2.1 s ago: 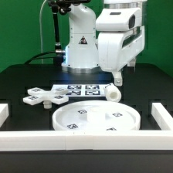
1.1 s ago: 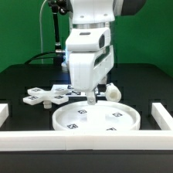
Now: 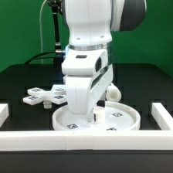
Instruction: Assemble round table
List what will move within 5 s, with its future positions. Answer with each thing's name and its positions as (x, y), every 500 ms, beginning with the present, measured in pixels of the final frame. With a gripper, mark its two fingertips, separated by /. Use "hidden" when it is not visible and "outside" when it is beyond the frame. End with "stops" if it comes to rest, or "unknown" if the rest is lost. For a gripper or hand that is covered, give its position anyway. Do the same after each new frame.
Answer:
white round tabletop: (96, 118) (96, 119) (100, 119) (112, 118) (114, 118) stops
gripper: (92, 121)/(100, 108) (93, 119)/(99, 111) (98, 119)/(103, 111) (112, 119)/(116, 110) (110, 121)/(117, 109) (105, 96)/(116, 86) (102, 87)/(118, 80) (97, 88)/(118, 82) (98, 89)/(123, 86) (99, 89)/(123, 86) (102, 92)/(126, 89)

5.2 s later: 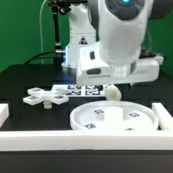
white cylindrical table leg: (112, 92) hidden hidden hidden hidden (120, 83) (118, 81) (115, 78) (111, 79) (107, 81) (109, 83)
gripper: (103, 89)/(127, 86) (101, 92)/(124, 90) (101, 100)/(125, 97) (106, 99)/(120, 97) (108, 92)/(122, 87) (113, 83)/(127, 78) (113, 80)/(129, 75) (110, 79)/(126, 74) (103, 67)/(121, 63) (97, 68)/(115, 67) (98, 66)/(116, 65)

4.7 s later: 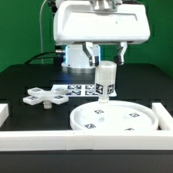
white cylindrical table leg: (105, 82) (111, 83) (116, 86) (115, 91) (115, 94) (114, 93) stops
gripper: (97, 65)/(115, 64) (104, 67)/(121, 66) (109, 71)/(126, 70) (108, 76)/(125, 75) (108, 80)/(125, 79) (108, 80)/(125, 79) (98, 74)/(126, 73) (98, 66)/(126, 64) (104, 73)/(130, 69) (104, 79)/(130, 74) (103, 83)/(127, 78)

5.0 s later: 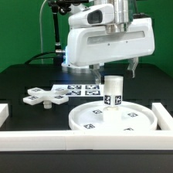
gripper: (103, 83)/(127, 78) (97, 86)/(121, 81) (105, 86)/(120, 83) (105, 86)/(121, 83) (103, 86)/(122, 84) (106, 85)/(121, 85) (109, 84)/(117, 86) (115, 85)/(114, 88) (116, 84)/(113, 90) (115, 84)/(120, 89) (109, 82)/(130, 85)

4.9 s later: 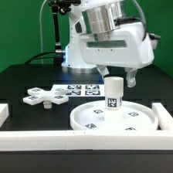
gripper: (110, 82)/(128, 86) (108, 82)/(135, 82) (105, 85)/(135, 81) (106, 85)/(133, 79) (110, 88)/(128, 81) (116, 89)/(124, 82) (120, 91)/(118, 84) (121, 91)/(111, 85) (117, 91)/(111, 86) (115, 91)/(113, 86) (111, 90)/(118, 85)

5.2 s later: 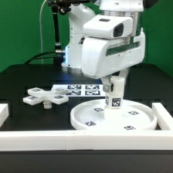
gripper: (110, 90)/(119, 86) (106, 90)/(122, 87) (104, 89)/(123, 88) (105, 89)/(123, 89) (106, 89)/(120, 90) (112, 89)/(117, 92) (115, 88)/(117, 93) (113, 88)/(123, 92) (107, 89)/(129, 90) (107, 89)/(135, 88) (104, 91)/(132, 87)

